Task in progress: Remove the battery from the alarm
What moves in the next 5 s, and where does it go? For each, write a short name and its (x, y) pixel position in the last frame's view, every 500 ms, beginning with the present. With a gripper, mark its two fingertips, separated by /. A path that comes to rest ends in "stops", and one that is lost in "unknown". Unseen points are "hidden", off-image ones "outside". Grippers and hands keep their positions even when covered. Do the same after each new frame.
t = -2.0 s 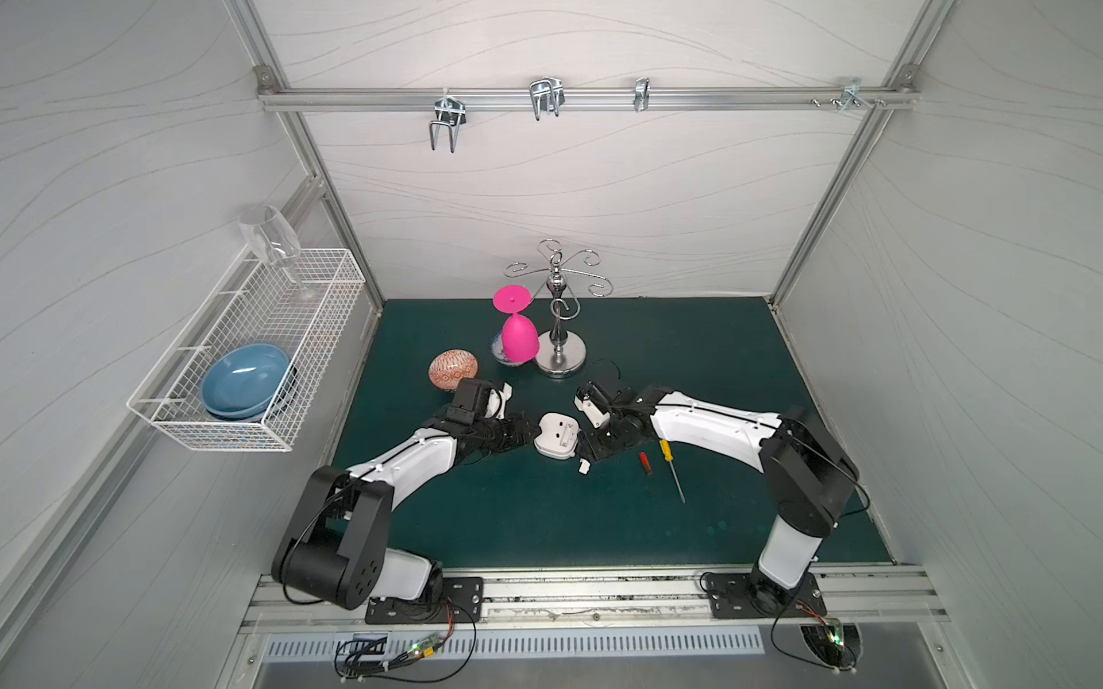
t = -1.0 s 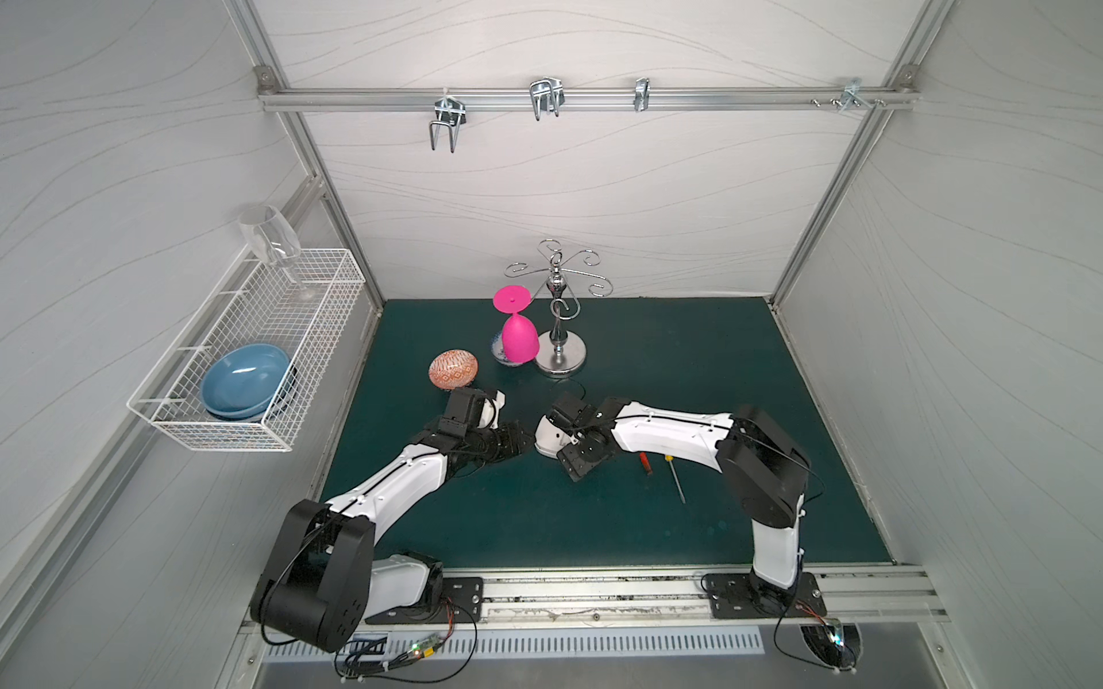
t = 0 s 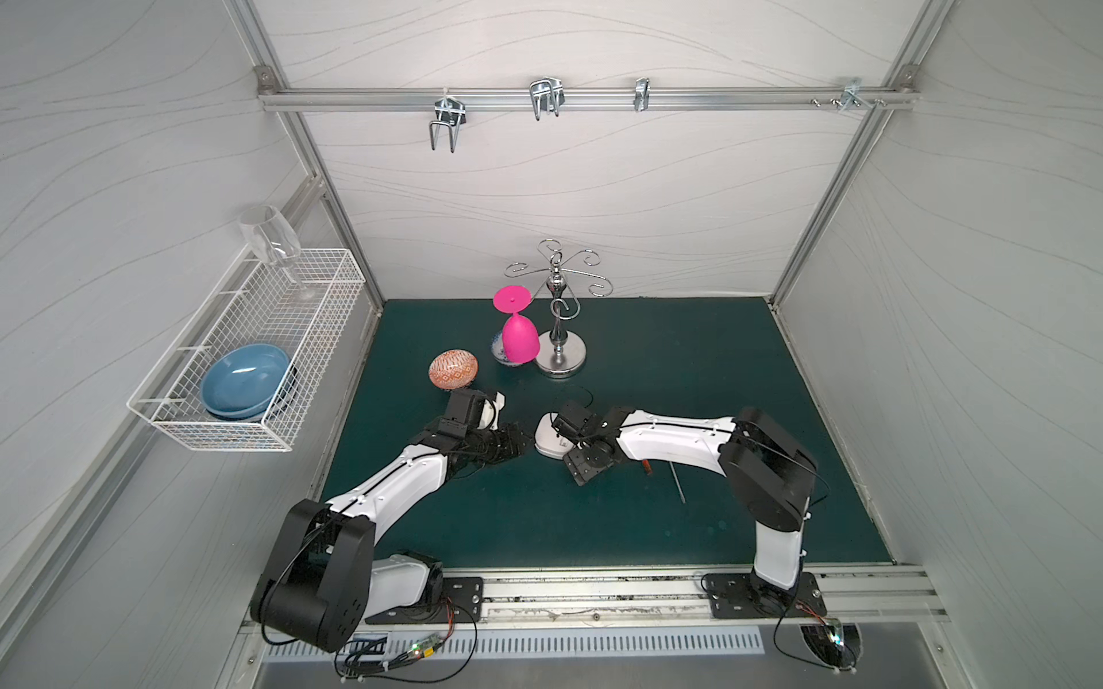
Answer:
small white battery cover: hidden hidden hidden hidden (603, 467) (603, 468) (602, 469) (605, 448) (610, 427) stops
left gripper: (526, 448)/(522, 434) (526, 448)/(522, 434) (526, 448)/(522, 434) (526, 448)/(522, 434) (526, 454)/(522, 441) (526, 456)/(522, 443) (526, 458)/(522, 444) (544, 469)/(543, 455) (591, 471)/(589, 459) (612, 456)/(608, 444) (614, 455)/(610, 443)
right gripper: (567, 467)/(579, 482) (580, 468)/(591, 483) (592, 469)/(602, 486) (595, 469)/(605, 486) (592, 463)/(602, 473) (590, 463)/(600, 471) (589, 463)/(600, 472) (602, 443)/(607, 453) (610, 424)/(612, 432) stops

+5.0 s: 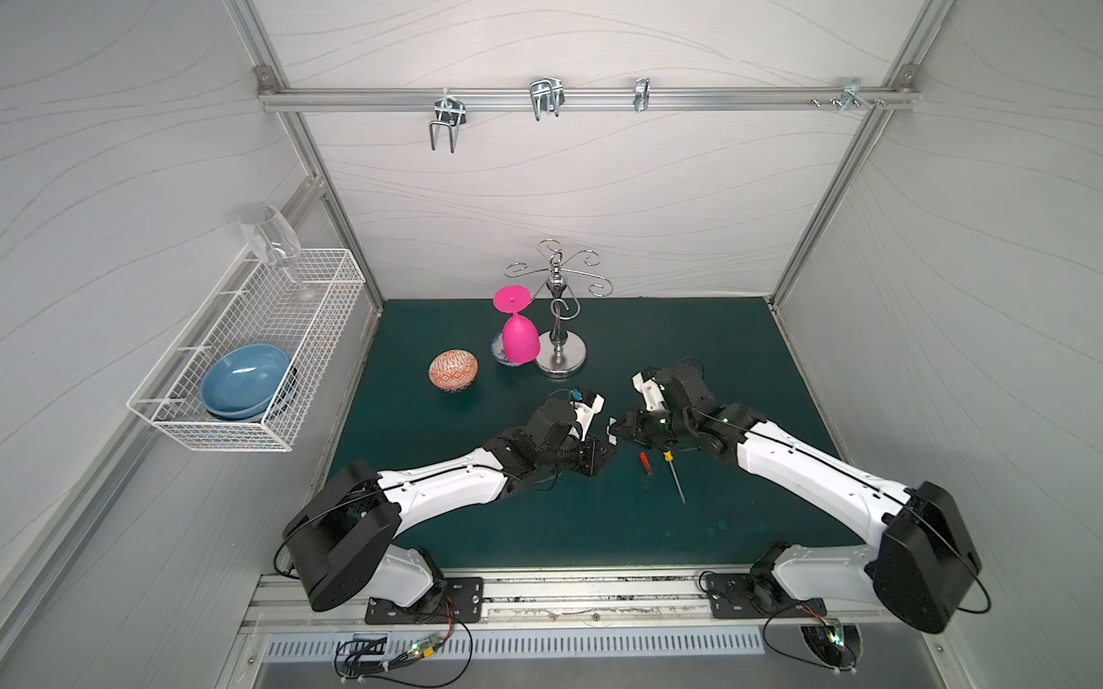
small white battery cover: (612, 432) (612, 436) hidden hidden hidden hidden (622, 443) (608, 463) (605, 467) (596, 449) (585, 444)
left gripper: (614, 455)/(610, 443) (614, 451)/(610, 441) (598, 484)/(596, 469) (612, 496)/(609, 483) (617, 495)/(613, 483) (611, 493)/(608, 481) (580, 491)/(594, 474) (594, 485)/(597, 468) (603, 480)/(601, 471) (597, 465)/(596, 456) (587, 460)/(584, 450)
right gripper: (612, 425)/(614, 434) (615, 427)/(617, 436) (655, 417)/(665, 438) (652, 434)/(660, 453) (647, 439)/(656, 456) (644, 436)/(652, 450) (633, 434)/(636, 442) (616, 452)/(617, 459) (609, 458)/(612, 465) (621, 432)/(624, 439) (598, 435)/(602, 443)

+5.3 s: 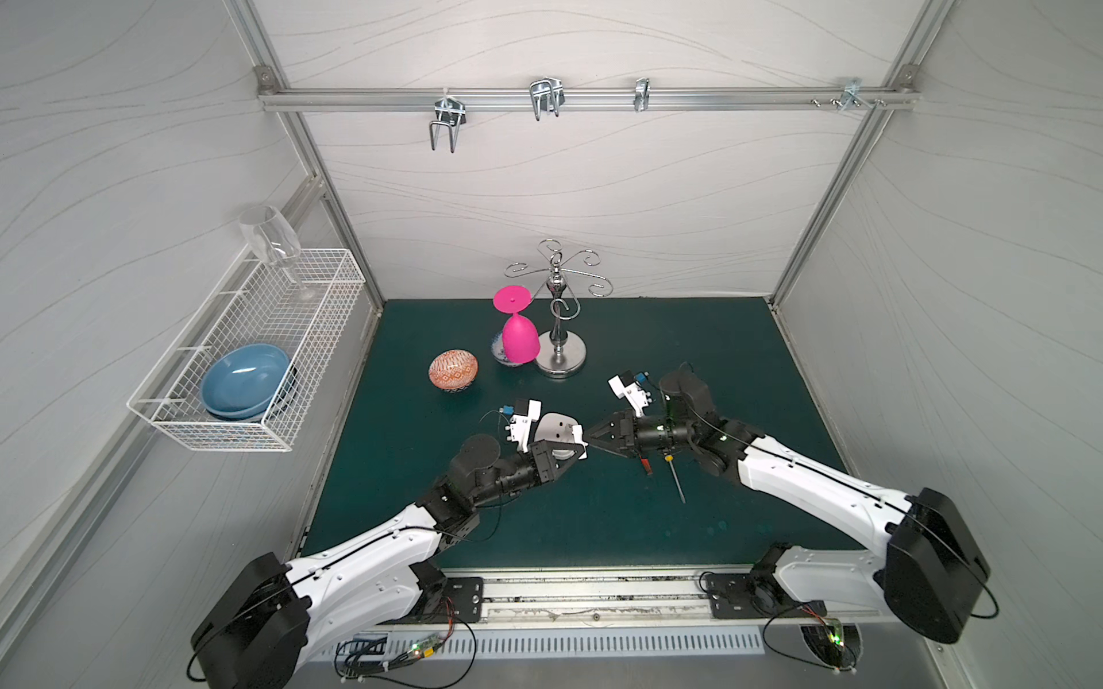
small white battery cover: (579, 441) (579, 441) (578, 441) (585, 438) (600, 431) (595, 432) (588, 433) stops
left gripper: (581, 456)/(577, 446) (581, 456)/(577, 445) (581, 453)/(577, 442) (561, 443)/(556, 431) (526, 427)/(515, 412) (543, 426)/(542, 413) (556, 436)/(559, 423) (564, 439)/(563, 426) stops
right gripper: (584, 436)/(589, 444) (584, 435)/(589, 444) (584, 434)/(589, 443) (591, 431)/(595, 439) (606, 424)/(608, 433) (601, 425)/(602, 433) (595, 425)/(597, 432) stops

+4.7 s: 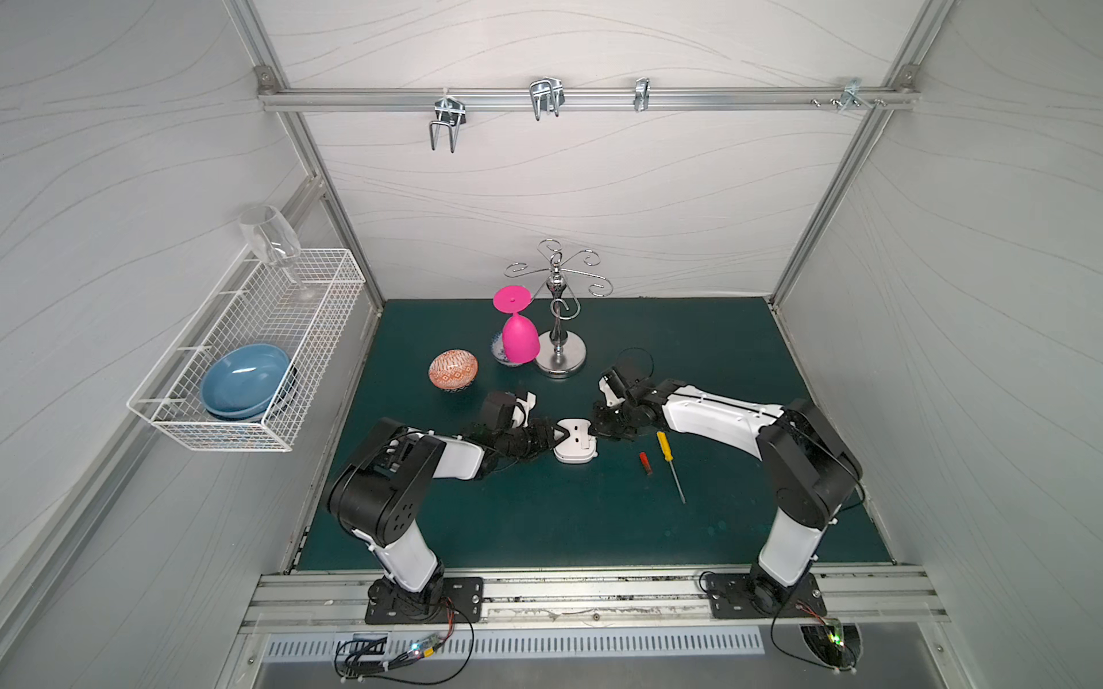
white alarm clock: (574, 441) (574, 441) (574, 441) (574, 441) (573, 440) (571, 439) (557, 438) (552, 440) (547, 442) stops
left gripper: (565, 439)/(564, 427) (565, 439)/(564, 427) (565, 439)/(564, 427) (565, 439)/(564, 427) (565, 439)/(564, 427) (536, 441)/(530, 426) (514, 441)/(504, 427) (510, 444)/(501, 431) (509, 446)/(500, 430) (511, 443)/(504, 425) (527, 448)/(530, 431)
right gripper: (588, 427)/(589, 436) (587, 427)/(589, 436) (587, 427)/(589, 436) (586, 427)/(589, 436) (585, 427)/(588, 436) (576, 424)/(581, 436) (544, 460)/(558, 470) (548, 456)/(567, 472) (542, 453)/(562, 469) stops

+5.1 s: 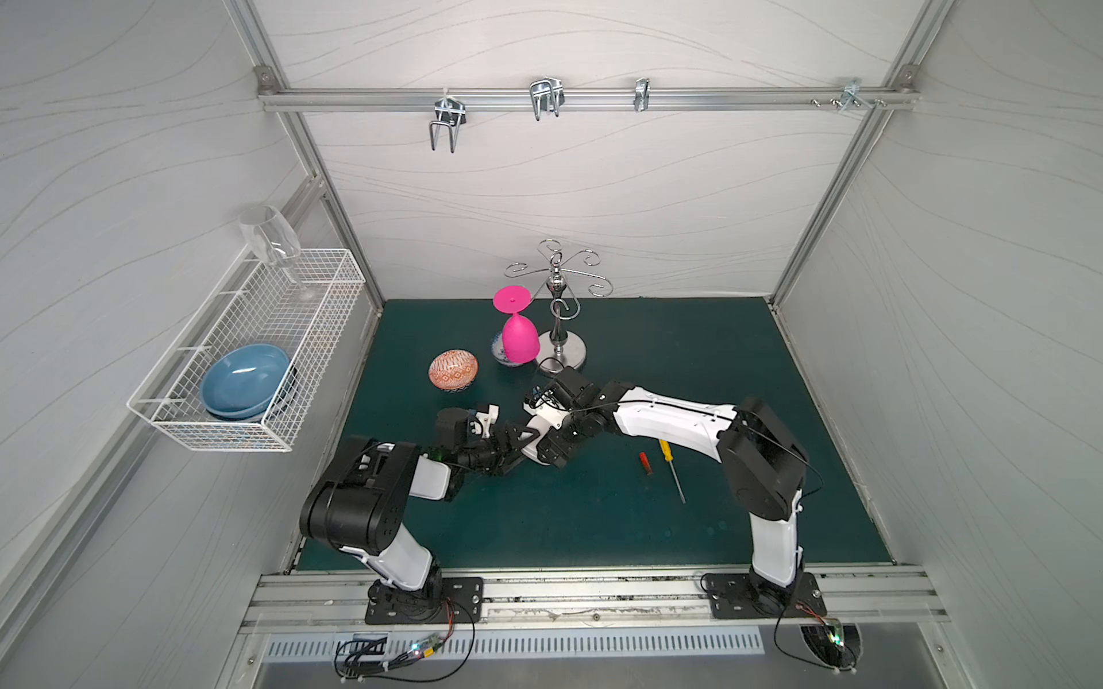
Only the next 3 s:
white alarm clock: (541, 441) (545, 434) hidden (567, 438) (577, 444) stops
left gripper: (531, 450)/(536, 432) (539, 437)/(540, 424) (576, 446)/(581, 429) (651, 475)/(648, 458) (657, 484)/(653, 469) (524, 426)/(524, 401) (465, 419)/(462, 398)
right gripper: (538, 448)/(557, 465) (561, 431)/(575, 449) (684, 398)/(688, 429) (710, 410)/(710, 444) (726, 403)/(722, 432) (718, 408)/(719, 435) (705, 396)/(705, 420)

